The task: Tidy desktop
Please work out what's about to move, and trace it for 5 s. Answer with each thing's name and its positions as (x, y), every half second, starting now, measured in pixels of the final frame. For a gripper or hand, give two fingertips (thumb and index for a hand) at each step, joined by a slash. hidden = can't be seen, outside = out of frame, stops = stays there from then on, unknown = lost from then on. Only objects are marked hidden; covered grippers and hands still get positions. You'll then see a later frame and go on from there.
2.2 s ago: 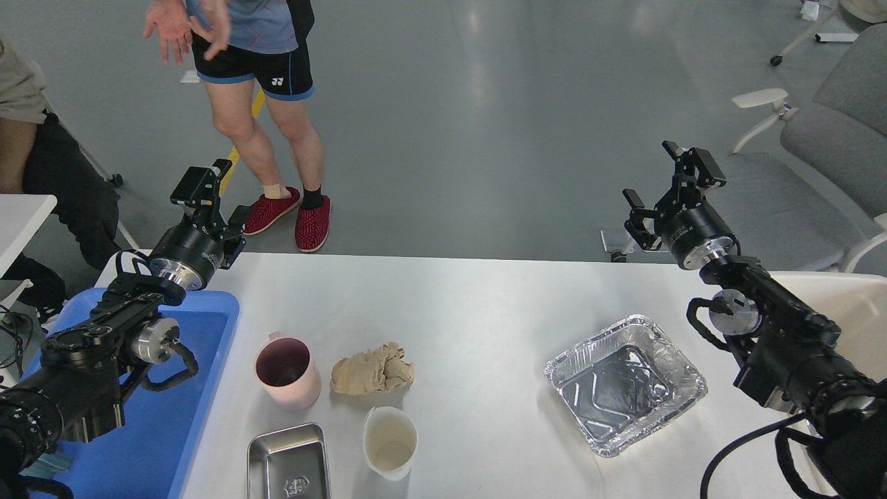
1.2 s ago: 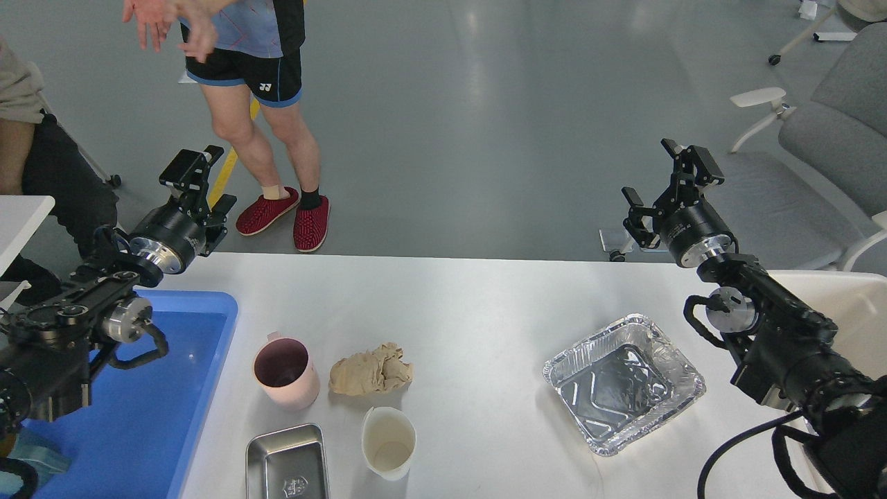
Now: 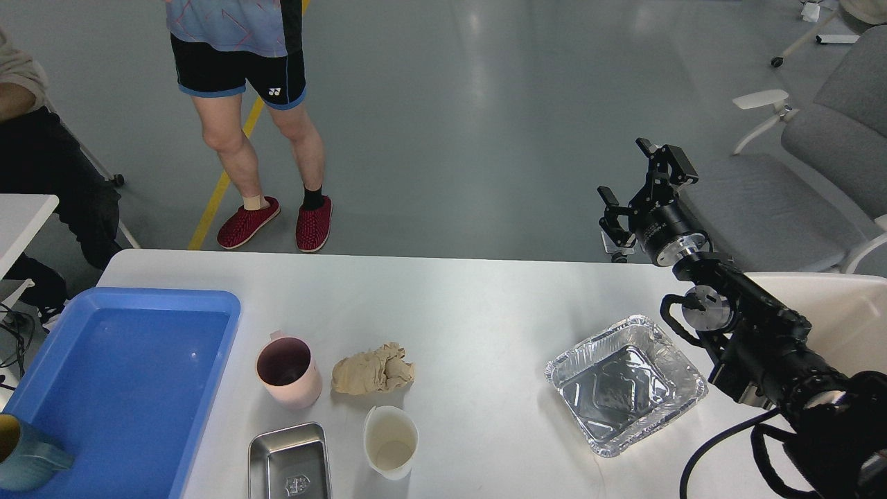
pink mug: (287, 370) (287, 370) (287, 370) (287, 370) (287, 370) (285, 369) (282, 367) (263, 351) (196, 321) (105, 294) (70, 298)
hand on the left: outside outside outside outside outside outside (126, 3)/(144, 9) (99, 10)/(110, 22) (111, 33)/(122, 48) (149, 60)/(158, 72) (175, 57)/(175, 67)
hand on the right: outside outside (165, 1)/(172, 7) (168, 3)/(178, 9) (166, 3)/(175, 8) (164, 4)/(172, 10) (150, 5)/(152, 13) (139, 10)/(135, 20) (172, 36)/(178, 46) (234, 76)/(243, 85) (324, 77)/(331, 89)
robot's left gripper: outside (146, 305)/(108, 325) (251, 333)/(217, 349) (263, 350)/(237, 361) (288, 351)/(265, 360) (278, 354)/(269, 357) (254, 355)/(254, 355) (250, 343)/(250, 343) (190, 304)/(190, 304) (36, 245)/(36, 245) (19, 263)/(19, 263)
robot's right gripper: (636, 134)/(601, 178) (632, 134)/(597, 179) (627, 135)/(593, 179) (627, 134)/(593, 179) (623, 133)/(589, 178) (622, 134)/(588, 178) (618, 128)/(584, 173) (618, 125)/(584, 170) (617, 126)/(583, 171) (613, 129)/(579, 174) (603, 130)/(570, 175)

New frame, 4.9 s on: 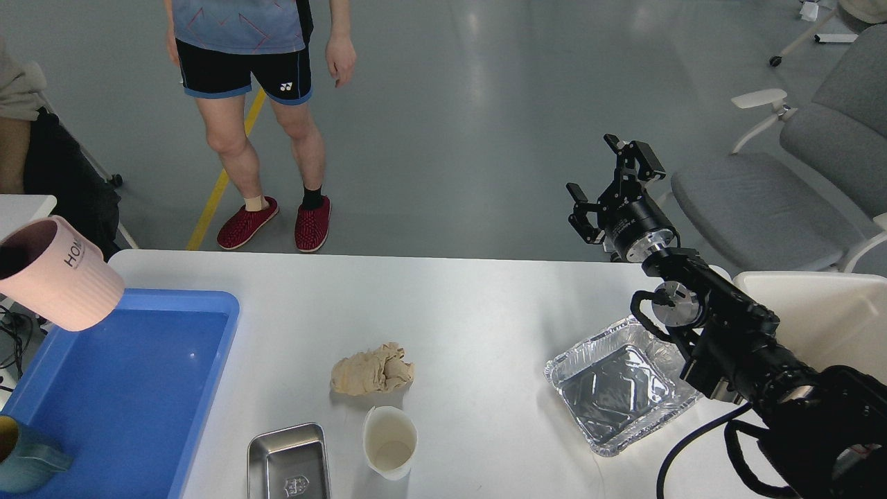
pink mug: (55, 273) (116, 382) (115, 433) (97, 460) (102, 455) (105, 461) stops
hand on the left: (176, 55)/(177, 67) (172, 64)/(169, 71) (138, 64)/(149, 74) (101, 59)/(123, 70) (100, 66)/(122, 72) (100, 64)/(120, 70) (99, 57)/(119, 62) (76, 41)/(99, 50) (76, 31)/(96, 38) (77, 17)/(94, 23) (79, 4)/(92, 9)
hand on the right: (331, 75)/(338, 87) (301, 83)/(309, 94) (230, 59)/(254, 81) (155, 36)/(191, 63) (113, 33)/(112, 53) (112, 33)/(111, 51) (111, 29)/(110, 47) (91, 16)/(93, 33) outside outside outside
robot's left gripper: (22, 241)/(22, 241) (89, 358)/(89, 358) (80, 420)/(80, 420) (75, 437)/(75, 437) (81, 429)/(80, 429) (101, 432)/(65, 421) (108, 404)/(69, 395) outside (30, 265)/outside (235, 398)/(202, 397) (238, 454)/(205, 451)

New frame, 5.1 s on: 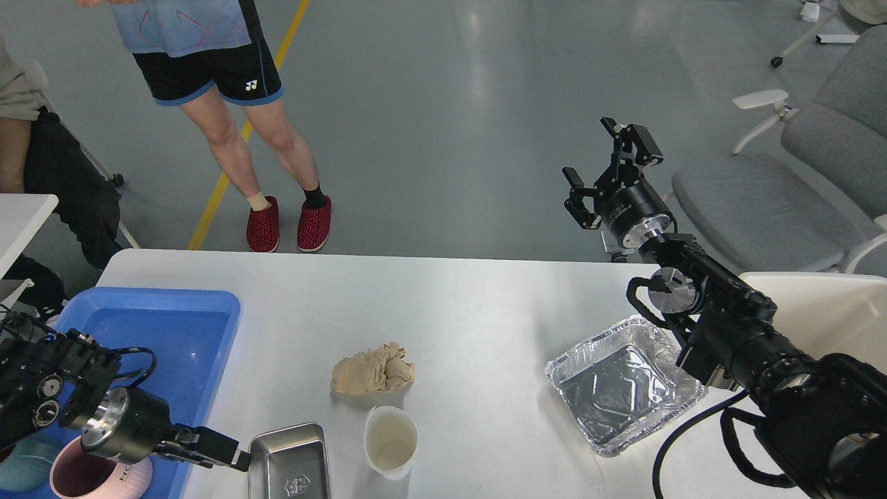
small stainless steel tray: (288, 467) (288, 467) (286, 468) (273, 472) (260, 474) (252, 455) (162, 352) (39, 263) (59, 243) (125, 291) (147, 322)
hand on the left: (79, 1)/(91, 6) (84, 2)/(103, 12) (81, 4)/(100, 16) (82, 7)/(97, 19) (86, 7)/(101, 16) (84, 5)/(100, 13) (81, 3)/(98, 10) (80, 3)/(98, 10) (63, 15)/(74, 28) (103, 14)/(119, 24) (103, 15)/(121, 26)
hand on the right: outside (112, 5)/(121, 14) (114, 10)/(124, 22) (115, 12)/(125, 24) (118, 9)/(128, 20) (118, 7)/(129, 18) (116, 6)/(127, 16) (115, 6)/(126, 15) (97, 19)/(99, 38) (229, 47)/(218, 108) (231, 50)/(218, 111)
robot's left gripper: (244, 453)/(210, 451) (264, 476)/(232, 474) (263, 477)/(242, 476) (252, 473)/(247, 473) (243, 470)/(243, 470) (235, 439)/(235, 439) (152, 324)/(152, 324) outside (16, 226)/(16, 226) (91, 281)/(91, 281) (118, 322)/(118, 322)

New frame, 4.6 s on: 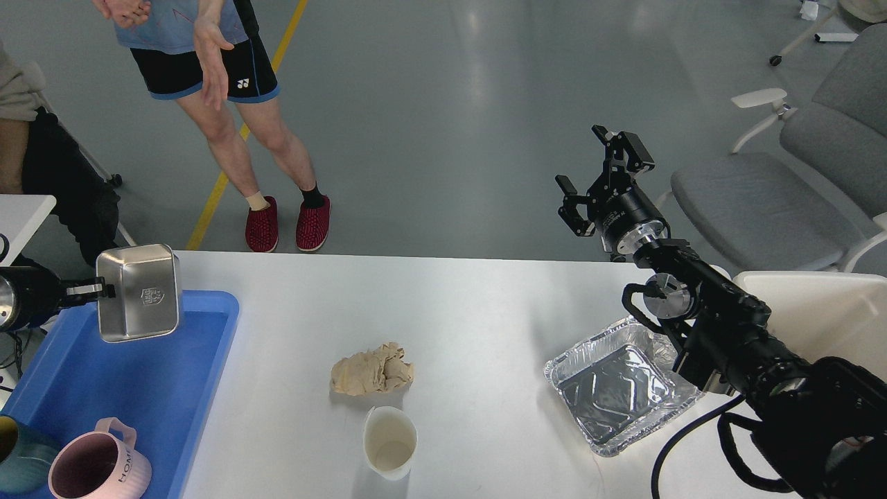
small stainless steel tray: (139, 292) (149, 331) (162, 342) stops
hand on the right: (231, 49)/(219, 109) (230, 50)/(218, 111) (229, 52)/(214, 110) (231, 51)/(215, 104) (215, 33)/(192, 78) (188, 11)/(155, 47) outside outside (155, 3)/(169, 10) outside outside
robot's left gripper: (104, 284)/(104, 284) (117, 337)/(116, 337) (142, 332)/(123, 335) (149, 303)/(109, 312) (129, 162)/(96, 187) (207, 124)/(222, 172) (191, 160)/(225, 200) (186, 174)/(221, 213) (184, 185)/(219, 224) (186, 200)/(219, 239) (187, 201)/(220, 240)
robot's right gripper: (591, 120)/(558, 166) (592, 120)/(560, 167) (603, 120)/(570, 166) (603, 120)/(571, 166) (603, 120)/(570, 166) (606, 128)/(573, 173) (615, 141)/(583, 186) (632, 158)/(599, 202) (767, 190)/(754, 240) outside outside

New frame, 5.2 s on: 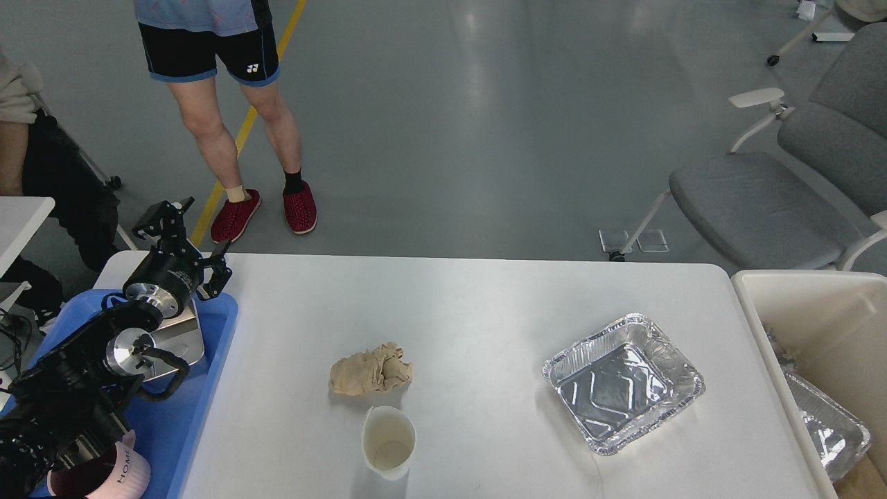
aluminium foil tray: (625, 384) (625, 384) (625, 384) (625, 384) (625, 384) (618, 384) (616, 378) (612, 357) (561, 298) (545, 250) (534, 243)
hand on the right: outside outside outside outside outside outside outside (155, 17)/(152, 35) (170, 13)/(183, 44) (157, 12)/(168, 44) (155, 14)/(166, 46)
robot's left gripper: (190, 202)/(223, 240) (199, 203)/(232, 242) (206, 204)/(238, 242) (204, 205)/(237, 243) (208, 206)/(240, 244) stops
robot's right gripper: outside (733, 304)/(770, 331) (670, 331)/(709, 348) (652, 337)/(693, 345) (631, 345)/(671, 348) (647, 348)/(657, 349) (646, 350)/(646, 350) (654, 353)/(654, 353) (604, 294)/(604, 294) (591, 247)/(591, 247) (576, 239)/(576, 239)

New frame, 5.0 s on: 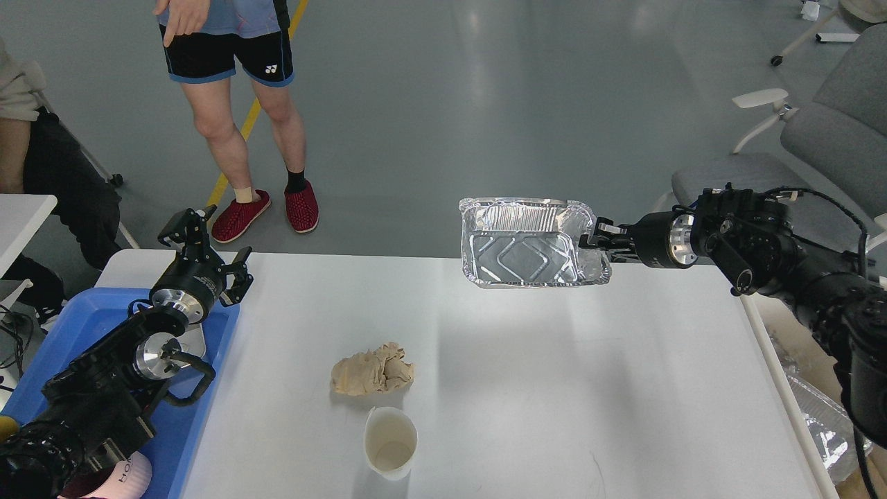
aluminium foil tray: (534, 243) (523, 243) (530, 255) (538, 249) (537, 248) (537, 248) (523, 253) (507, 252) (511, 251) (503, 252) (533, 263)
robot's left gripper: (213, 210)/(244, 248) (221, 214)/(251, 252) (220, 214)/(249, 253) (217, 214)/(247, 252) (219, 214)/(249, 252) (220, 215)/(250, 254) (170, 194)/(187, 240) outside outside (129, 175)/(105, 210) (303, 244)/(271, 258)
robot's right gripper: (576, 239)/(576, 239) (567, 236)/(567, 236) (572, 256)/(572, 256) (581, 247)/(581, 247) (577, 249)/(577, 249) (580, 249)/(580, 249) (570, 252)/(570, 252) (551, 250)/(551, 250) (554, 249)/(554, 249) (547, 251)/(547, 251) (579, 266)/(579, 266)

